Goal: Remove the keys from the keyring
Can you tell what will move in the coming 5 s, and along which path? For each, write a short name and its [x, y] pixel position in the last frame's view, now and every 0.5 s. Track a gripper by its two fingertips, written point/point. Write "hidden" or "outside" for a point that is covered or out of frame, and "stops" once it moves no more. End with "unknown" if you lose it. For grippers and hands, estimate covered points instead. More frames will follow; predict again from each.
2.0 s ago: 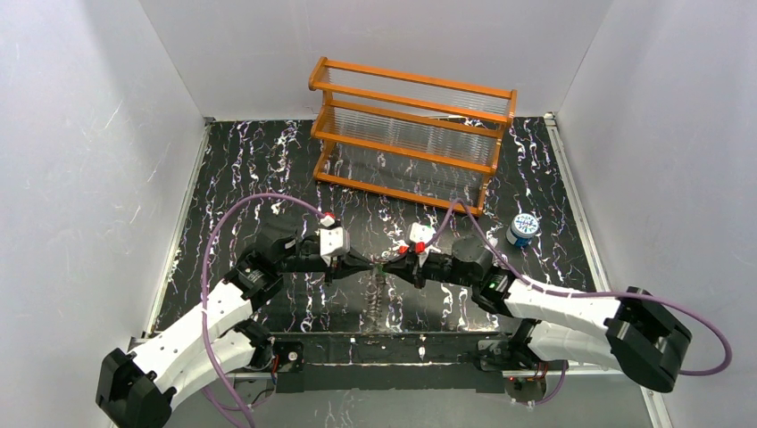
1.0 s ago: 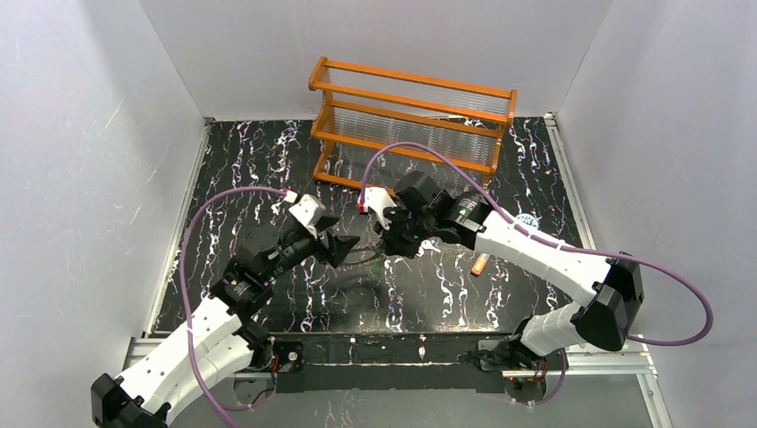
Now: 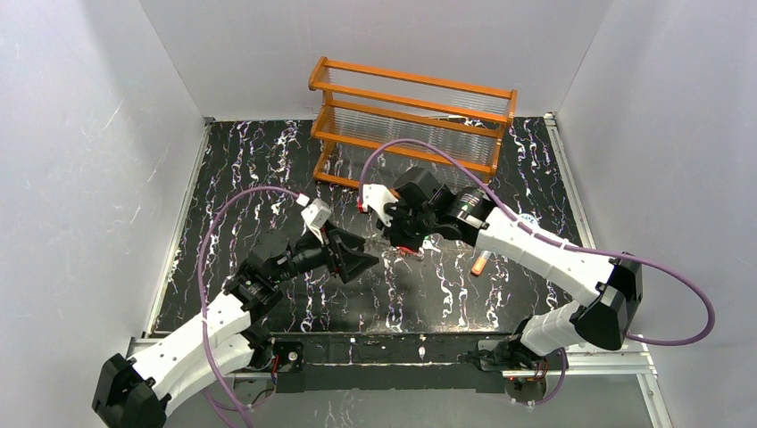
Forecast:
large metal keyring: [378, 245] [384, 247] [381, 243] [375, 246] [390, 251] [389, 269] [385, 267] [397, 264] [393, 264] [389, 265] [386, 267]
green-tagged key: [425, 244] [418, 248] hidden [384, 248] [390, 223] [392, 241] [377, 257] hidden hidden hidden [389, 249]
robot's left gripper: [367, 242]/[378, 256] [363, 240]/[373, 252] [374, 241]/[379, 248] [370, 244]/[371, 246] [361, 238]/[371, 255] [370, 238]/[375, 245] [365, 228]/[371, 234] [377, 234]/[385, 245] [383, 234]/[391, 247] [377, 231]/[385, 241] [367, 230]/[375, 240]

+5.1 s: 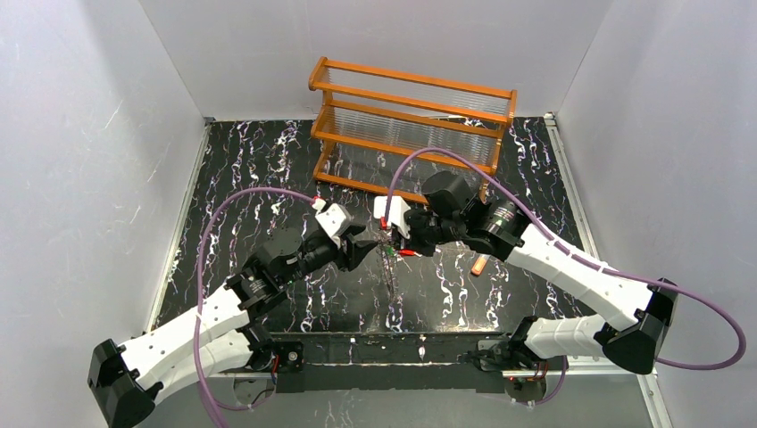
robot's left gripper: [368, 229]/[377, 240] [378, 238]/[383, 249] [386, 243]/[388, 247] [389, 250]/[389, 250] [392, 254]/[392, 254] [385, 244]/[385, 244] [386, 244]/[386, 244] [383, 239]/[383, 239] [391, 246]/[391, 246] [373, 233]/[373, 233] [377, 240]/[377, 240]

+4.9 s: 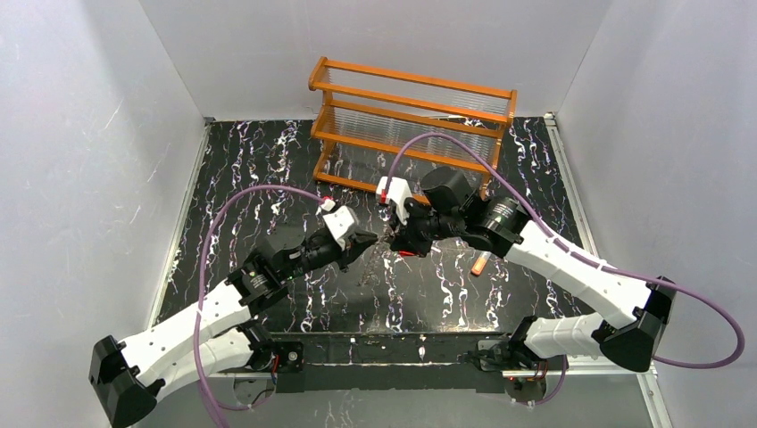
large metal keyring: [376, 260] [386, 259] [388, 263] [389, 266] [392, 257] [392, 259] [392, 262] [399, 267] [392, 266] [396, 271] [391, 267]
green-tagged key: hidden [382, 246] hidden hidden [383, 240] hidden hidden hidden hidden hidden [408, 257]
robot's left gripper: [377, 237]/[377, 237] [374, 236]/[374, 236] [377, 236]/[379, 240] [383, 243]/[388, 252] [393, 252]/[394, 254] [387, 244]/[389, 248] [386, 240]/[389, 245] [393, 246]/[393, 246] [391, 252]/[391, 252] [399, 267]/[400, 273] [383, 247]/[386, 253]

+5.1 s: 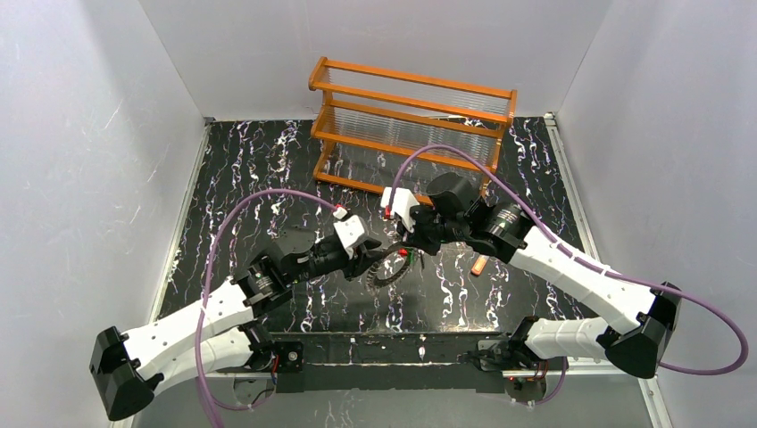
large metal keyring: [390, 266] [392, 256] [387, 266] [387, 263] [385, 263] [385, 268] [384, 261] [380, 260] [384, 275] [387, 281] [392, 281]
green-tagged key: [408, 257] [409, 257] [410, 262] [408, 263] [408, 266] [407, 273] hidden [396, 273] [401, 286] [403, 292] [405, 294]
black-headed key: [422, 261] [418, 256] [423, 261] [421, 269] [420, 270] [420, 276] hidden [401, 278] [406, 295] [409, 302] [414, 303]
robot's left gripper: [382, 245]/[385, 251] [380, 236]/[383, 242] [389, 246]/[390, 252] [391, 248]/[391, 248] [388, 244]/[388, 244] [387, 246]/[387, 246] [382, 242]/[382, 242] [379, 248]/[379, 248] [386, 268]/[386, 268] stops
robot's right gripper: [403, 242]/[403, 241] [401, 245]/[402, 245] [400, 248]/[400, 248] [401, 250]/[401, 250] [405, 251]/[405, 250] [401, 256]/[401, 256] [388, 273]/[391, 266] [400, 265]/[402, 255] [399, 270]/[398, 258] [394, 276]/[392, 265] [393, 271]/[393, 271]

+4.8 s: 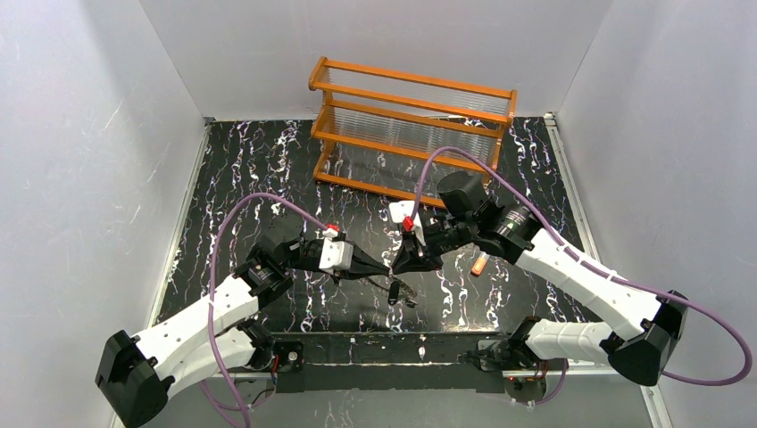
large metal keyring: [388, 283] [399, 280] [397, 276] [393, 269] [392, 269] [395, 270] [397, 270] [401, 270] [399, 264] [376, 256] [374, 251]
green-tagged key: [403, 292] [408, 296] [402, 289] [396, 282] [394, 281] [396, 281] [397, 281] [401, 281] [399, 275] [378, 269] [384, 269]
black-headed key: [410, 303] [419, 305] [409, 302] [399, 295] [396, 293] [399, 293] [401, 292] [407, 292] [404, 287] [383, 282] [390, 278]
robot's left gripper: [389, 271]/[389, 271] [383, 264]/[383, 264] [382, 247]/[384, 255] [379, 227]/[384, 228] [390, 243]/[394, 243] [392, 246]/[395, 245] [392, 245]/[393, 244] [393, 247]/[393, 247] [389, 239]/[389, 239] [379, 234]/[379, 234] [378, 233]/[378, 233]
robot's right gripper: [393, 273]/[392, 270] [403, 268]/[403, 268] [400, 258]/[400, 258] [399, 251]/[399, 251] [397, 249]/[397, 249] [398, 250]/[398, 250] [398, 251]/[398, 251] [398, 251]/[398, 251] [401, 247]/[401, 247] [405, 249]/[405, 247] [391, 251]/[397, 232]

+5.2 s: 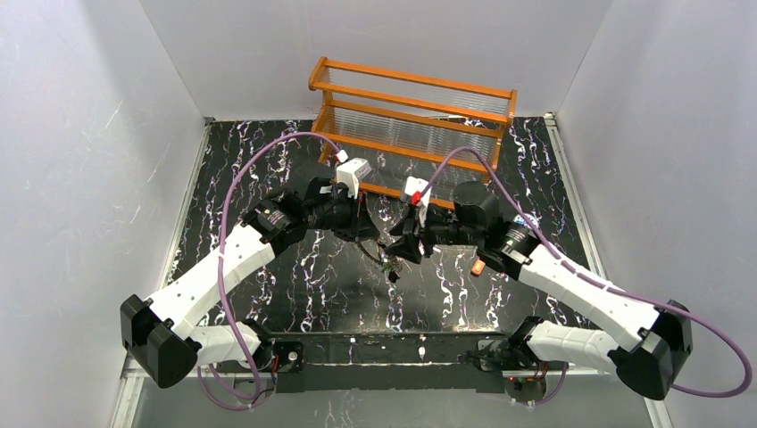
large metal keyring: [374, 249] [379, 257] [396, 264] [399, 261] [382, 253] [366, 245] [345, 245] [346, 249] stops
green-tagged key: [387, 268] [380, 271] [393, 274] [395, 264] [387, 256] [377, 244] [366, 241] [365, 236] [365, 235] hidden hidden
black-headed key: [393, 277] [384, 283] [403, 285] [402, 277] [387, 262] [366, 244] hidden hidden hidden hidden hidden
robot's left gripper: [379, 233]/[379, 233] [379, 232]/[379, 232] [382, 241]/[382, 241] [383, 237]/[383, 237] [380, 229]/[380, 229] [362, 230]/[362, 230] [350, 228]/[350, 228] [351, 226]/[351, 226] [353, 226]/[353, 226] [353, 225]/[353, 225] [349, 231]/[349, 231]
robot's right gripper: [384, 250]/[389, 233] [379, 238]/[379, 238] [388, 242]/[388, 242] [387, 231]/[387, 231] [398, 232]/[401, 227] [385, 240]/[392, 229] [362, 253]/[370, 242] [353, 254]/[360, 242] [351, 246]/[358, 236] [351, 243]/[355, 238] [359, 242]/[359, 242]

